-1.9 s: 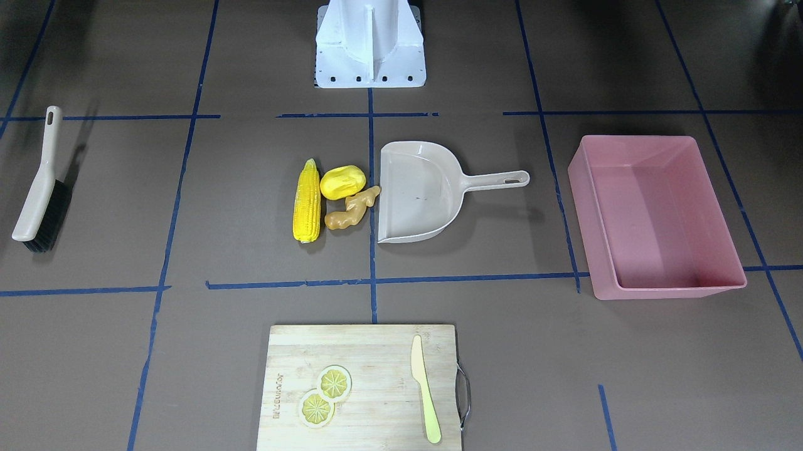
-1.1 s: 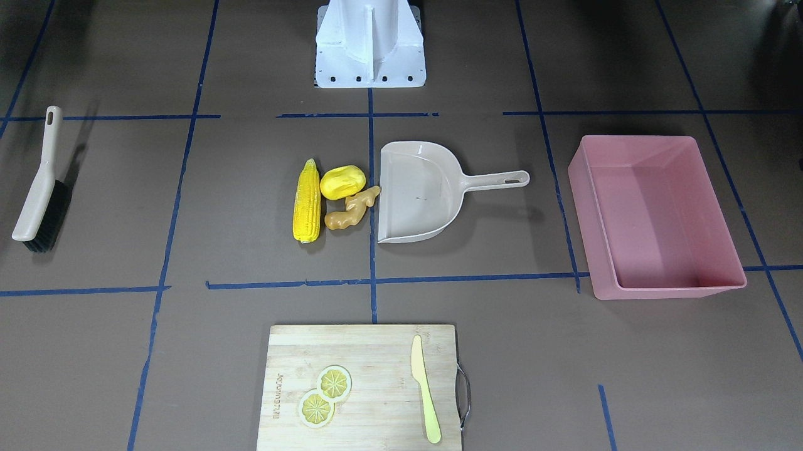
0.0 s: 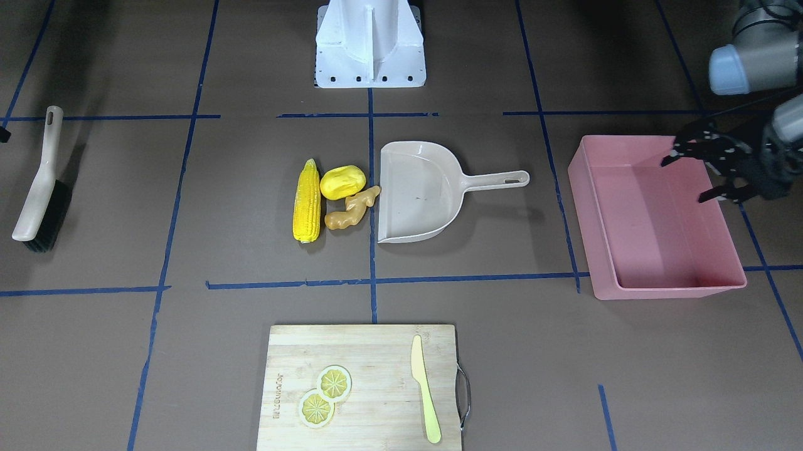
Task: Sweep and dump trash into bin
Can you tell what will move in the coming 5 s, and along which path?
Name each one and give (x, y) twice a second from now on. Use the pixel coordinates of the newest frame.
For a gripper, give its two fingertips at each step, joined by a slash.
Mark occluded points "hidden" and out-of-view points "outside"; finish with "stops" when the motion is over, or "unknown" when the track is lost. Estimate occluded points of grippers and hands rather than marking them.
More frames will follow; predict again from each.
white brush with black bristles: (43, 192) (43, 192) (43, 192) (44, 192) (52, 193) (73, 193) (91, 192) (109, 189) (150, 182) (200, 173) (242, 167)
robot's left gripper: (671, 202)/(639, 166) (571, 200)/(544, 161) (522, 189)/(497, 151) (495, 180)/(477, 140) (487, 188)/(476, 151) (493, 189)/(486, 153) (488, 191)/(483, 156) (487, 196)/(484, 166) (486, 197)/(485, 185) stops
robot's right gripper: (25, 142)/outside (63, 140)/(23, 141) (76, 137)/(38, 138) (70, 142)/(53, 143) (77, 142)/(64, 143) (97, 143)/(85, 145) (106, 142)/(94, 144) (120, 140)/(108, 143) (167, 129)/(156, 132) (218, 123)/(207, 125) (256, 119)/(244, 121)

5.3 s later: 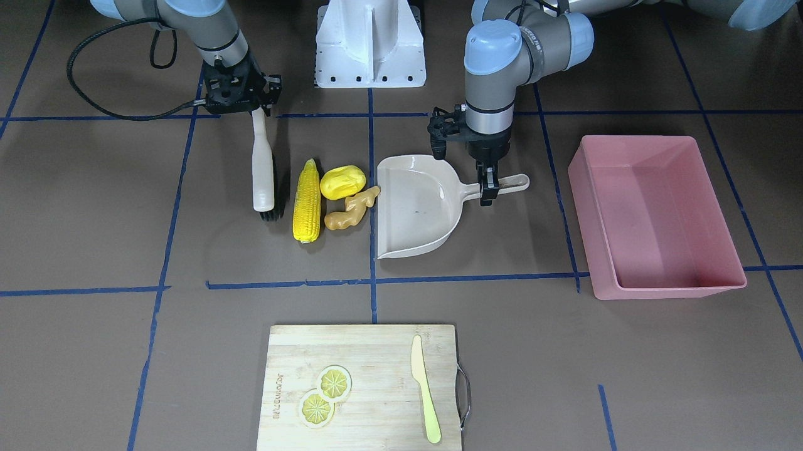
white brush with black bristles: (265, 164) (272, 165) (279, 167) (287, 167) (287, 166) (286, 166) (263, 165) (222, 167) (161, 171) (132, 173) (120, 173)
white dustpan: (428, 203) (415, 198) (401, 193) (372, 200) (360, 201) (349, 202) (346, 202) (377, 202) (479, 198) (589, 197) (705, 197)
yellow corn cob: (306, 202) (305, 202) (304, 202) (308, 208) (314, 207) (320, 207) (322, 208) (356, 208) (460, 205) (573, 204) (691, 203)
yellow potato: (343, 182) (341, 181) (340, 180) (341, 173) (340, 174) (338, 176) (338, 177) (368, 174) (463, 164) (571, 161) (687, 162)
ginger root: (353, 209) (349, 209) (346, 208) (358, 204) (358, 207) (357, 211) (357, 212) (390, 212) (493, 208) (608, 207) (729, 207)
robot's left gripper: (486, 205)/(485, 194) (482, 201)/(482, 190) (459, 199)/(460, 188) (430, 203)/(430, 192) (411, 205)/(411, 194) (403, 209)/(403, 198) (406, 211)/(405, 201) (433, 210)/(430, 198) (524, 200)/(517, 187) (682, 204)/(671, 189) outside/(795, 183)
robot's right gripper: (271, 114)/(260, 115) (277, 113)/(265, 115) (286, 117)/(274, 118) (294, 119)/(282, 120) (301, 117)/(289, 119) (300, 115)/(288, 117) (274, 113)/(261, 115) (222, 109)/(208, 110) (178, 114)/(165, 115) (155, 116)/(141, 116) (144, 116)/(130, 116)

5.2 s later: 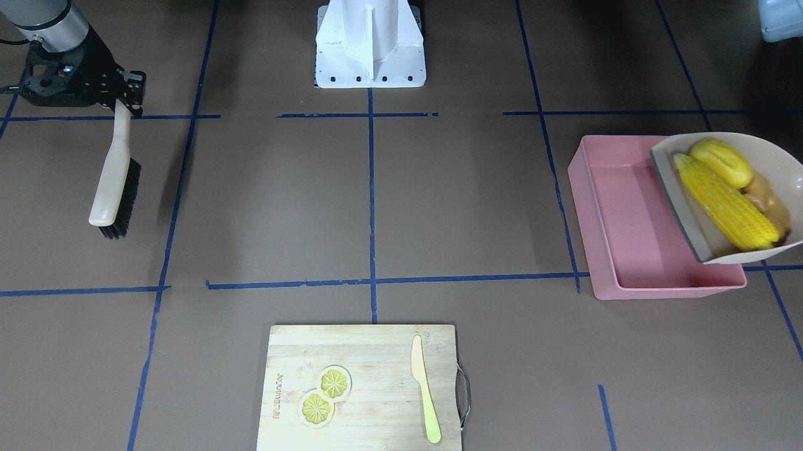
white brush with black bristles: (117, 173) (116, 174) (116, 174) (117, 174) (114, 175) (112, 175) (97, 173) (65, 167) (61, 164) (66, 165) (73, 169)
white dustpan: (740, 197) (774, 207) (789, 210) (790, 209) (674, 196) (549, 182) (468, 180) (444, 192) (439, 199) stops
yellow corn cob: (726, 203) (717, 221) (678, 236) (620, 250) stops
yellow potato: (721, 163) (748, 173) (705, 179) (616, 183) (608, 185) stops
ginger root: (765, 207) (786, 214) (748, 231) (671, 255) stops
robot's left gripper: outside outside outside outside (783, 218)/(776, 202) (576, 196)/(574, 181) (507, 192)/(506, 180) (498, 199)/(496, 186) (500, 201)/(498, 189) (503, 206)/(498, 181) (599, 231)/(575, 193)
robot's right gripper: (143, 116)/(129, 116) (141, 117)/(127, 117) (142, 117)/(128, 117) (143, 117)/(129, 117) (142, 117)/(128, 117) (139, 117)/(125, 117) (124, 117)/(110, 117) (84, 110)/(70, 111) (80, 107)/(66, 107) (83, 106)/(69, 106) (87, 112)/(74, 114)

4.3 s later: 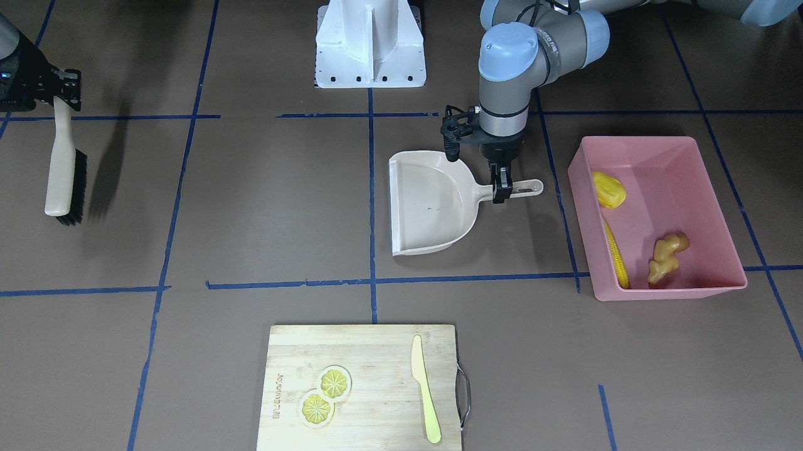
white brush with black bristles: (64, 163) (70, 167) (76, 172) (61, 178) (54, 183) (56, 183) stops
robot's left gripper: (499, 201)/(497, 188) (554, 224)/(538, 189) (644, 231)/(613, 193) (695, 234)/(659, 195) (718, 235)/(680, 196) (719, 235)/(680, 195) (719, 234)/(680, 194) (753, 231)/(708, 193) outside outside outside
robot's right gripper: (81, 107)/(67, 107) (86, 109)/(73, 110) (87, 115)/(74, 116) (78, 124)/(65, 124) (74, 131)/(61, 131) (76, 132)/(64, 133) (84, 131)/(56, 131) (73, 127)/(29, 128) (15, 129)/outside outside outside

